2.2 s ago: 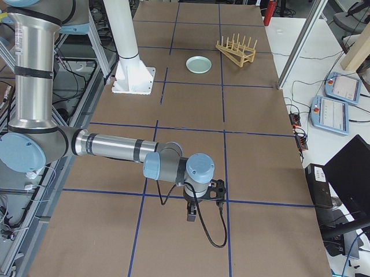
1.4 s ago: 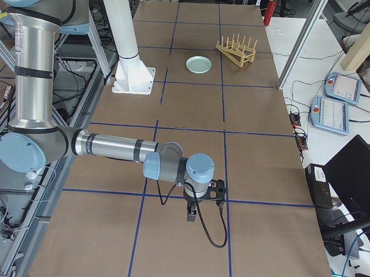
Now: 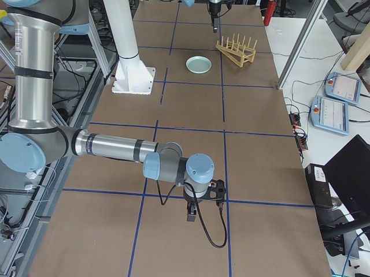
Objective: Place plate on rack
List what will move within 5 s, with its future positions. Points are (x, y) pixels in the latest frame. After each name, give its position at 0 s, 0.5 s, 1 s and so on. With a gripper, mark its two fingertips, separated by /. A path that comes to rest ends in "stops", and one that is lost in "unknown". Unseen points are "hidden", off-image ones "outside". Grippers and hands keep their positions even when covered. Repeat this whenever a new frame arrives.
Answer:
pale green plate: (198, 65) (198, 65) (198, 65) (198, 65) (198, 65) (198, 65) (198, 65) (198, 65) (200, 56) (203, 45) (210, 29)
robot's left gripper: (212, 30)/(213, 36) (206, 41)/(207, 48) (200, 52)/(201, 60) (199, 63)/(201, 71) (199, 68)/(200, 75) (197, 70)/(199, 76) (196, 71)/(197, 77) (196, 73)/(197, 76) (196, 72)/(196, 73) (199, 56)/(199, 57) (213, 32)/(213, 32)

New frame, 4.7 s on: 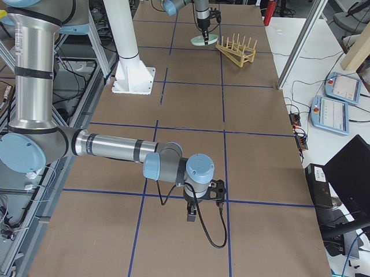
pale green plate: (204, 40) (215, 20) (225, 3) (233, 6) (239, 10) (243, 14) (246, 17) (249, 21) (251, 24) (253, 28) (253, 29)
robot's left gripper: (206, 46)/(206, 46) (218, 20)/(218, 21) (227, 5)/(227, 5) (234, 5)/(234, 5) (242, 5)/(242, 5) (243, 9)/(243, 8) (245, 11)/(245, 11) (253, 10)/(253, 10) (256, 14)/(257, 14) (255, 20)/(255, 20) (254, 21)/(254, 21)

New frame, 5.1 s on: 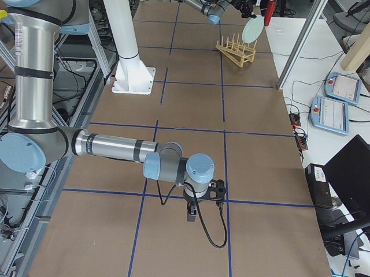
pale green plate: (253, 29) (251, 32) (250, 34) (249, 36) (248, 39) (248, 42) stops
robot's left gripper: (254, 21)/(254, 21) (253, 24)/(253, 24) (252, 27)/(252, 27) (251, 30)/(251, 30) (250, 32)/(250, 32) (248, 34)/(251, 29) (247, 34)/(251, 27) (247, 28)/(250, 21) (243, 14)/(245, 12) (237, 3)/(238, 4) outside/(229, 2)

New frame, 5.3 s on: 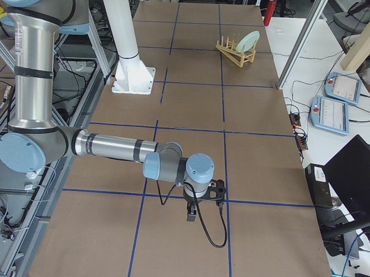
robot's left gripper: outside/(223, 3) outside/(217, 2) outside outside/(206, 2) stops

